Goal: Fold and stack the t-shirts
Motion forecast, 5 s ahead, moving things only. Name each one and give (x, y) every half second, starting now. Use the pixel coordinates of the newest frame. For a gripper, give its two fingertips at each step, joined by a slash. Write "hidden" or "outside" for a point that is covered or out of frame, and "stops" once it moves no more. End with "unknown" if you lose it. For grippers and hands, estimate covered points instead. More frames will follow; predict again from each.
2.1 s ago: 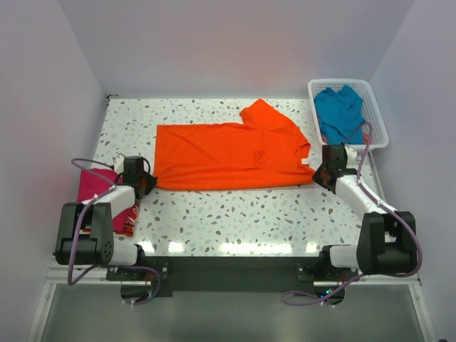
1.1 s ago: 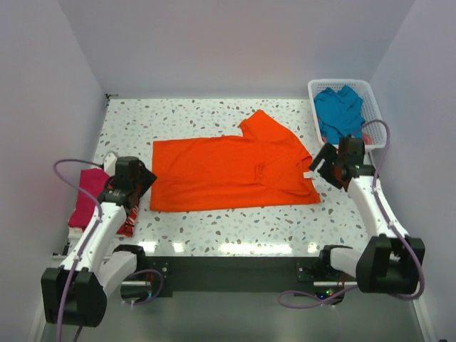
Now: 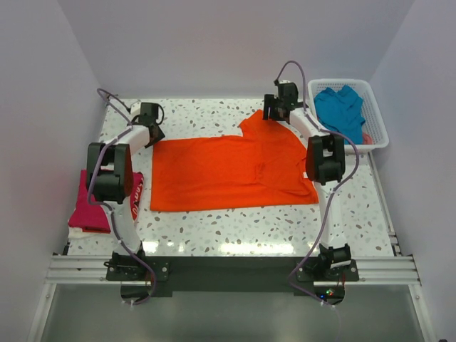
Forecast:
orange t-shirt: (237, 169) (237, 169) (237, 169) (237, 169) (237, 168) (237, 164) (237, 162) stops
robot's left gripper: (150, 142)/(157, 138) (150, 143)/(158, 140) (152, 144)/(159, 141) (155, 142)/(157, 141) (156, 138)/(157, 138) (155, 131)/(157, 130) (151, 132)/(157, 129) (156, 132)/(160, 128) (158, 134)/(161, 131) (161, 130)/(161, 130) (159, 128)/(159, 128)
robot's right gripper: (265, 116)/(278, 117) (263, 117)/(274, 117) (263, 118)/(268, 118) (266, 118)/(267, 118) (268, 113)/(269, 113) (275, 107)/(275, 107) (276, 108)/(276, 108) (277, 108)/(277, 108) (277, 108)/(277, 108) (279, 107)/(279, 107) (286, 102)/(286, 102)

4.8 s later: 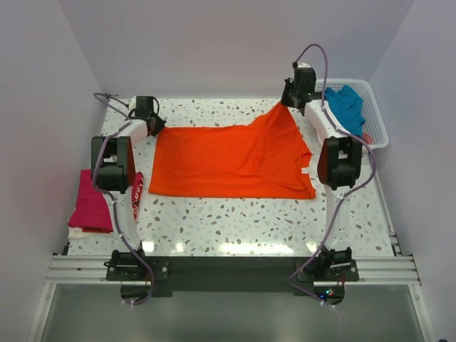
orange t-shirt: (236, 159) (233, 161) (232, 167) (232, 171) stops
robot's left gripper: (162, 127)/(162, 127) (157, 132)/(157, 132) (155, 139)/(155, 139) (155, 160)/(155, 160) (149, 162)/(156, 154) (167, 161)/(171, 157) (166, 166)/(169, 164) stops
robot's right gripper: (283, 101)/(283, 101) (287, 118)/(287, 118) (291, 134)/(291, 134) (295, 157)/(295, 157) (290, 161)/(301, 165) (279, 154)/(289, 157) (262, 147)/(272, 149) (261, 152)/(265, 152) (265, 155)/(265, 155) (264, 163)/(264, 163) (261, 152)/(271, 152)

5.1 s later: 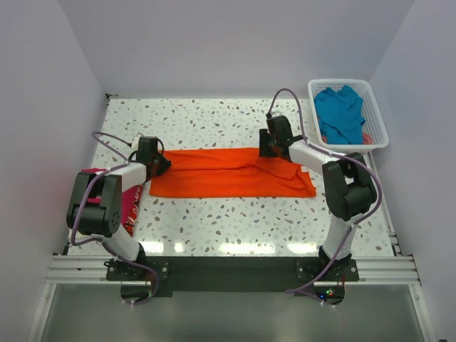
robot's right gripper: (261, 152)/(272, 152) (260, 154)/(268, 154) (265, 156)/(265, 156) (267, 159)/(267, 159) (261, 176)/(261, 176) (261, 167)/(266, 167) (260, 155)/(271, 155) (260, 155)/(269, 155) (264, 156)/(265, 156) (266, 161)/(266, 161) (261, 165)/(263, 165)

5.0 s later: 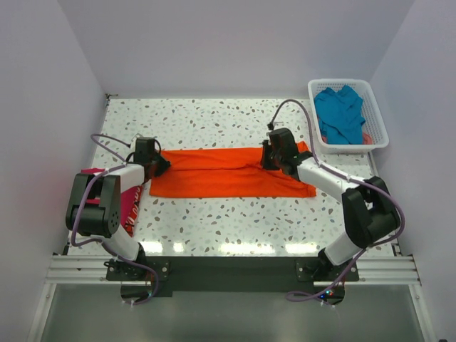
robot's left gripper: (167, 167)/(170, 164) (168, 166)/(170, 163) (167, 166)/(170, 163) (167, 164)/(169, 162) (167, 165)/(169, 162) (167, 164)/(169, 161) (172, 161)/(178, 155) (227, 154)/(236, 154) (250, 167)/(261, 171) (256, 172)/(264, 175) (252, 177)/(256, 179)
robot's right gripper: (262, 163)/(264, 163) (266, 156)/(275, 156) (267, 158)/(270, 158) (271, 164)/(271, 164) (265, 171)/(265, 171) (260, 182)/(263, 182) (279, 161)/(290, 163) (280, 165)/(290, 167) (285, 175)/(286, 175) (287, 181)/(287, 181) (287, 188)/(288, 188)

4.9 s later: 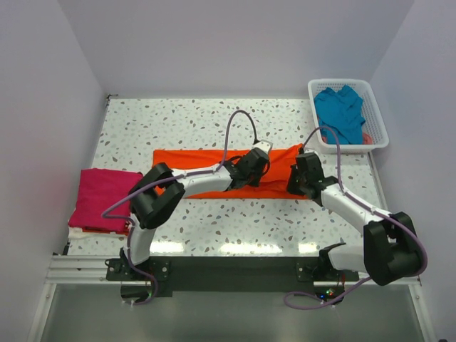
orange t-shirt: (232, 174) (232, 174) (232, 174) (232, 174) (233, 174) (233, 174) (227, 169) (236, 170) (236, 170) (240, 169) (244, 166)
robot's left gripper: (252, 176)/(257, 178) (247, 181)/(250, 182) (242, 178)/(244, 179) (237, 170)/(239, 171) (219, 165)/(225, 166) (196, 178)/(200, 178) (196, 189)/(199, 189) (231, 199)/(242, 200) (208, 192)/(216, 193) (215, 206)/(219, 207) (226, 206)/(240, 208)
robot's right gripper: (288, 188)/(288, 188) (284, 185)/(291, 187) (283, 182)/(291, 184) (280, 181)/(285, 182) (279, 187)/(286, 189) (276, 177)/(285, 180) (265, 148)/(274, 150) (241, 123)/(259, 123) (252, 134)/(270, 135) (247, 133)/(259, 133) (243, 126)/(264, 124)

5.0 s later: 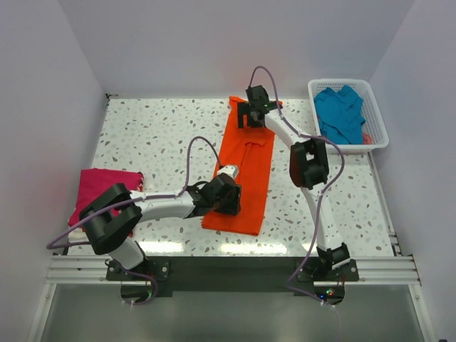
orange t-shirt: (244, 166) (244, 166) (244, 166) (244, 166) (244, 166) (245, 173) (247, 165) (247, 155) (247, 151) stops
robot's left gripper: (226, 206)/(240, 208) (200, 204)/(213, 204) (194, 222)/(206, 222) (200, 222)/(209, 222) (205, 224)/(210, 223) (212, 235)/(212, 235) (226, 208)/(226, 208) (225, 172)/(225, 172) (228, 157)/(228, 157) stops
robot's right gripper: (243, 126)/(264, 124) (254, 168)/(273, 168) (255, 233)/(270, 234) (256, 232)/(268, 237) (251, 229)/(257, 232) (265, 239)/(265, 239) (263, 217)/(263, 217) (269, 177)/(269, 177) (269, 166)/(269, 166) (266, 163)/(266, 163) (267, 159)/(267, 159)

